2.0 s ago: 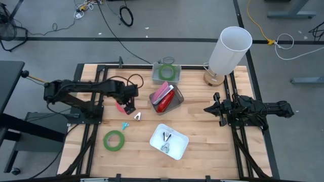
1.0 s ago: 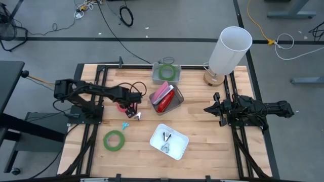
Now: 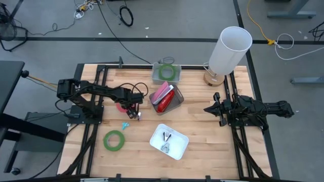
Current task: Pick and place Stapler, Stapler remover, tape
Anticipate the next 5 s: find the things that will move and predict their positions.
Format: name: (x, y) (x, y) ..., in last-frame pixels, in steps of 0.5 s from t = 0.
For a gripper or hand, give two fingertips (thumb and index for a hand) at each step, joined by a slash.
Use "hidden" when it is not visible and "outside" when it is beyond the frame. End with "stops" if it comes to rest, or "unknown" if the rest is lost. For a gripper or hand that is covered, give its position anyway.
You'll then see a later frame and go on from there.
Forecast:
pink tape roll: (125, 105) (125, 105) (125, 105) (125, 105) (126, 105) (126, 104) (129, 101) (133, 97) (137, 92) (145, 79) (153, 66)
robot's left gripper: (128, 105)/(132, 111) (129, 106)/(133, 112) (130, 107)/(133, 111) (131, 107)/(133, 111) (131, 108)/(133, 110) (131, 107)/(132, 110) (135, 104)/(136, 106) (134, 100)/(136, 103) (137, 91)/(138, 93) (149, 74)/(149, 78) (156, 68)/(157, 71)

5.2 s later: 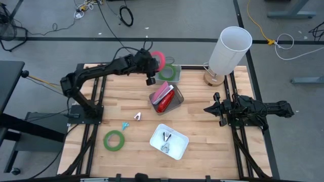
pink tape roll: (156, 61) (161, 62) (163, 65) (164, 68) (165, 71) (167, 75) stops
human hand: outside outside (144, 181)/(143, 175) (142, 181)/(143, 175) (141, 181)/(142, 174) (139, 180)/(141, 174) (138, 180)/(143, 173) (140, 178)/(147, 170) (141, 178)/(148, 171) stops
robot's left gripper: (158, 68)/(158, 71) (164, 68)/(164, 71) (164, 67)/(165, 72) (162, 64)/(164, 72) (161, 67)/(162, 75) (161, 68)/(160, 76) (162, 75)/(161, 82) (162, 74)/(160, 81) (164, 77)/(161, 83) stops

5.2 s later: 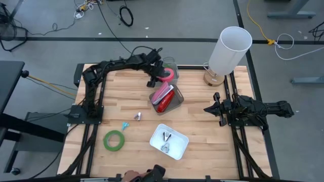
pink tape roll: (165, 74) (165, 69) (165, 66) (164, 71) stops
human hand: (142, 178)/(150, 171) (142, 178)/(150, 169) (142, 177)/(150, 167) (141, 178)/(146, 167) (139, 180)/(138, 172) outside outside outside outside outside outside
robot's left gripper: (164, 78)/(162, 82) (164, 70)/(164, 73) (164, 70)/(163, 74) (162, 67)/(161, 75) (154, 69)/(154, 76) (153, 73)/(154, 80) (159, 72)/(159, 80) (157, 70)/(158, 78) (146, 78)/(148, 86) (139, 90)/(141, 97) (133, 103)/(135, 110)

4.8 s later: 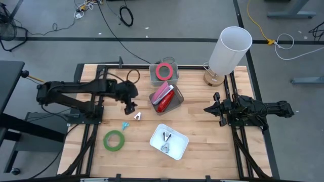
robot's left gripper: (135, 98)/(137, 106) (128, 109)/(130, 116) (125, 113)/(127, 121) (121, 121)/(124, 128) (118, 127)/(122, 134) (121, 126)/(126, 132) (122, 126)/(126, 133) (123, 123)/(128, 129) (121, 124)/(126, 129) stops

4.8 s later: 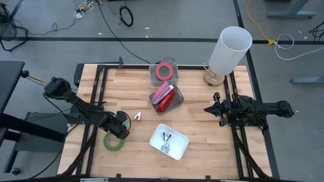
turquoise staple remover: (125, 125) (125, 125) (125, 125) (129, 124) (136, 123) (142, 121) (148, 120) (154, 122) (163, 131) (171, 141) (172, 142)
robot's left gripper: (122, 125)/(125, 129) (122, 126)/(124, 128) (123, 127)/(124, 128) (124, 128)/(125, 129) (131, 126)/(132, 128) (141, 121)/(141, 122) (145, 119)/(145, 121) (152, 121)/(152, 123) (160, 130)/(159, 132) (170, 139)/(169, 141) (170, 139)/(169, 142)

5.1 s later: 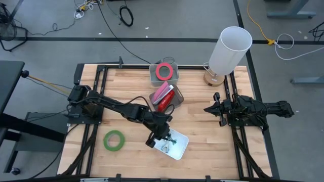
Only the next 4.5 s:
turquoise staple remover: (173, 141) (169, 140) (178, 148) stops
robot's left gripper: (170, 139)/(169, 141) (168, 139)/(166, 141) (169, 138)/(166, 143) (171, 132)/(166, 140) (162, 118)/(161, 127) (150, 113)/(152, 120) (138, 109)/(143, 114) (136, 109)/(143, 114) (133, 113)/(142, 118) (134, 114)/(143, 119)

